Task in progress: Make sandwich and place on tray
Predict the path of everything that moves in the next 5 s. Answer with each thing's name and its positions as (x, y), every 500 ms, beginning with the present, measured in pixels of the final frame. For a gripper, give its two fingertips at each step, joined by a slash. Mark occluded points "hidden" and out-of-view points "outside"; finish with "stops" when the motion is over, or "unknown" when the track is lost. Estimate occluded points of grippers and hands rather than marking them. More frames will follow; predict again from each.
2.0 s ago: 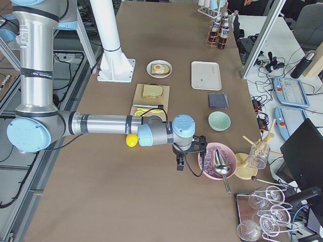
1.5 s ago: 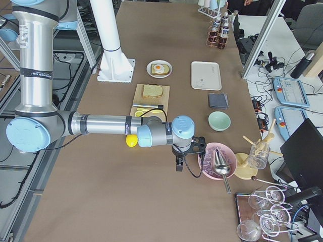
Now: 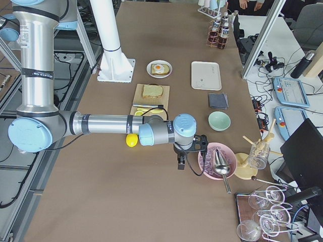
robot's left gripper: outside outside outside outside (191, 0)/(188, 5) (191, 3)/(188, 8) (190, 6)/(187, 10) (189, 9)/(186, 13) (188, 11)/(185, 15) stops
robot's right gripper: (181, 149)/(181, 166) (181, 149)/(181, 166) (181, 148)/(181, 165) (182, 145)/(182, 162) (183, 136)/(184, 152) (190, 118)/(193, 132) (191, 98)/(193, 111) (184, 86)/(186, 99) (173, 80)/(174, 91) (162, 84)/(163, 95) (155, 87)/(156, 97)

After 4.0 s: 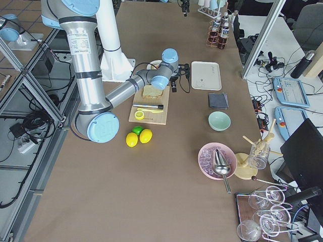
robot's right gripper: (173, 79)/(174, 91) (162, 83)/(164, 94) (155, 86)/(156, 97) (152, 88)/(153, 97) (151, 90)/(152, 98) (151, 92)/(151, 98) (151, 94)/(151, 98) (151, 94)/(151, 94) (154, 88)/(154, 88) (155, 78)/(155, 78) (157, 74)/(157, 74)

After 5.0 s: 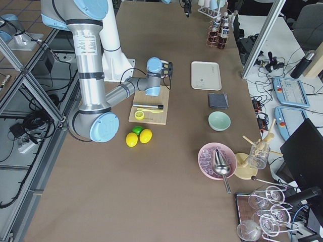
robot's left gripper: (190, 12)/(187, 16) (190, 12)/(187, 16) (190, 13)/(188, 17) (190, 13)/(188, 17) (190, 13)/(188, 17) (191, 13)/(189, 17) (192, 14)/(190, 18) (192, 14)/(190, 18) (192, 14)/(190, 18) (192, 14)/(190, 18) (193, 20)/(192, 23)
robot's right gripper: (157, 73)/(157, 74) (153, 66)/(153, 67) (156, 65)/(156, 66) (159, 64)/(159, 65) (160, 67)/(160, 68) (159, 68)/(159, 68) (157, 67)/(157, 68) (157, 68)/(157, 69) (157, 68)/(157, 70) (160, 61)/(159, 72) (163, 59)/(163, 71)

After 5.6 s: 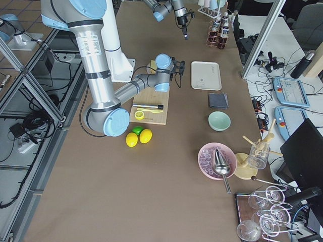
robot's left gripper: (187, 36)/(187, 39) (176, 47)/(176, 50) (172, 51)/(171, 54) (170, 52)/(169, 55) (166, 55)/(165, 58) (163, 56)/(161, 59) (159, 60)/(158, 62) (158, 61)/(157, 62) (158, 61)/(158, 62) (159, 60)/(159, 60) (161, 59)/(161, 59)
robot's right gripper: (173, 65)/(171, 77) (185, 82)/(183, 95) (190, 101)/(190, 115) (191, 117)/(194, 130) (187, 130)/(192, 144) (188, 132)/(193, 146) stops

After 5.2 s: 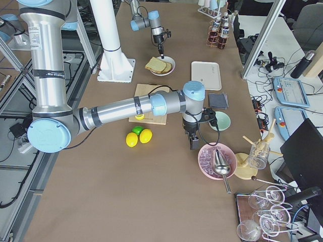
plain bread slice: (155, 65) (164, 65) (172, 65) (180, 65) (190, 65) (196, 67) (201, 69) (206, 70) (207, 72) stops
round white plate: (163, 66) (169, 66) (176, 66) (183, 66) (192, 66) (198, 67) (203, 69) (208, 70) (209, 72) stops
bread slice with fried egg: (162, 68) (169, 67) (176, 67) (183, 67) (193, 67) (199, 68) (204, 70) (209, 72) (209, 73) stops
robot's left gripper: (163, 58)/(163, 58) (167, 57)/(167, 57) (171, 60)/(172, 60) (175, 60)/(176, 60) (182, 60)/(183, 60) (193, 61)/(193, 61) (198, 63)/(198, 63) (199, 64)/(199, 64) (199, 65)/(199, 65) (197, 65)/(201, 65) (196, 62)/(203, 63)

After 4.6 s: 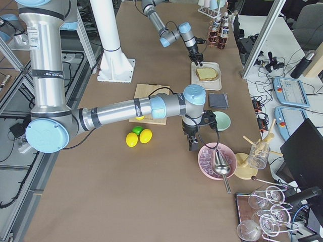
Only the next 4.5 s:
robot's left gripper: (197, 65)/(201, 65) (196, 61)/(203, 62) (191, 52)/(195, 55) (185, 35)/(185, 41) (185, 21)/(186, 27) (188, 7)/(186, 14) (183, 3)/(182, 9) outside/(181, 3) outside outside
robot's right gripper: (186, 135)/(191, 150) (187, 135)/(191, 150) (186, 135)/(191, 150) (186, 136)/(190, 151) (185, 137)/(189, 153) (182, 139)/(186, 155) (179, 142)/(182, 158) (174, 147)/(176, 164) (173, 152)/(175, 169) (175, 151)/(177, 169)

